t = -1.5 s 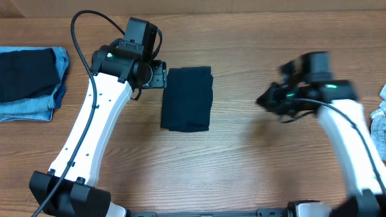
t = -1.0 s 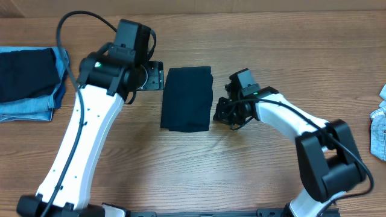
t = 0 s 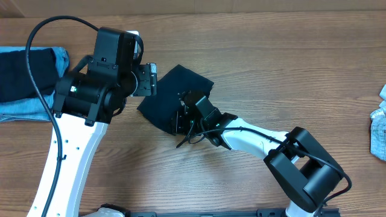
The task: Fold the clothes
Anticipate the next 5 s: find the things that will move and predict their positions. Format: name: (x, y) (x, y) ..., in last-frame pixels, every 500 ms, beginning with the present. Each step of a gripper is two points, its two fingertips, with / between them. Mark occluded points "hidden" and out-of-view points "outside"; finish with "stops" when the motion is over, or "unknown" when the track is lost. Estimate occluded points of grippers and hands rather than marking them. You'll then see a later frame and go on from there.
folded dark navy garment: (177, 99) (177, 99) (177, 99) (177, 99) (177, 99) (177, 100) (180, 102) (182, 104) stops
robot's left gripper: (125, 76)/(151, 74) (124, 79)/(151, 77) (151, 110)/(171, 107) (158, 131)/(178, 127) (169, 130)/(169, 130) (166, 136)/(166, 136) (161, 124)/(161, 124) (153, 119)/(153, 119) (156, 121)/(156, 121) (159, 118)/(159, 118) (156, 93)/(157, 93)
robot's right gripper: (169, 123)/(169, 123) (202, 97)/(202, 97) (213, 78)/(213, 78) (216, 77)/(217, 77) (216, 71)/(218, 71) (211, 73)/(212, 74) (208, 92)/(208, 92) (224, 110)/(224, 110) (212, 85)/(212, 85) (209, 107)/(209, 107) (194, 132)/(195, 132)

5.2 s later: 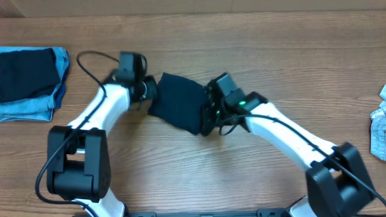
folded dark navy garment: (183, 104) (183, 104) (184, 104) (183, 105) (173, 109) (171, 110) (171, 110) (171, 110) (172, 110) stops
robot's left gripper: (147, 89)/(151, 88) (157, 104)/(161, 103) (162, 123)/(166, 122) (155, 102)/(162, 100) (143, 91)/(151, 88) (126, 89)/(136, 85) (91, 93)/(116, 88) (121, 105)/(145, 99) (140, 109)/(157, 105) (149, 110)/(162, 104) (159, 112)/(169, 107)
robot's right gripper: (203, 117)/(204, 117) (218, 89)/(220, 89) (219, 88)/(220, 88) (214, 111)/(215, 111) (188, 135)/(189, 135) (227, 96)/(249, 100) (312, 52)/(339, 71) (317, 54)/(345, 74) stops

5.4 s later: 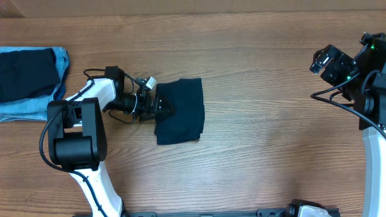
folded dark navy garment: (179, 111) (185, 110) (188, 110) (187, 107) (185, 102) (181, 90) (172, 65) (114, 47) (69, 41) (30, 38) (12, 29)
robot's left gripper: (161, 116)/(174, 108) (169, 115)/(179, 107) (173, 114)/(178, 110) (176, 109)/(177, 109) (174, 94)/(175, 94) (172, 86)/(173, 85) (165, 55)/(166, 55) (95, 37)/(96, 36) (33, 25)/(34, 24) (4, 30)/(5, 29) outside

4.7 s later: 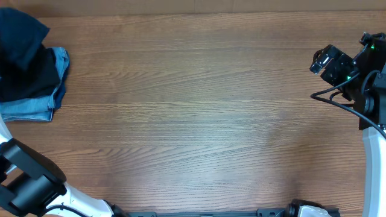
folded dark navy garment: (15, 37) (15, 33) (27, 62) (18, 69) (25, 68) (25, 69) (25, 70) (25, 72) stops
robot's left gripper: outside outside (6, 60)/(7, 59) outside outside (6, 90)/(20, 69) (24, 92)/(35, 71) outside/(19, 44) (8, 68)/(13, 66) (26, 75)/(26, 75) (17, 69)/(20, 67)

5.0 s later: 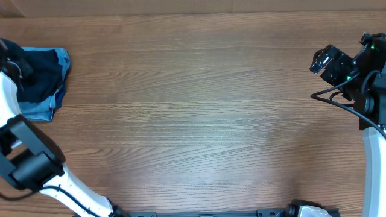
robot's left gripper: (17, 69)/(20, 67) outside (9, 69)/(19, 64) outside outside/(31, 54) (61, 101)/(102, 96) (88, 102)/(128, 105) (94, 110)/(131, 109) (93, 86)/(131, 87) (78, 66)/(123, 78) (106, 121)/(142, 133)

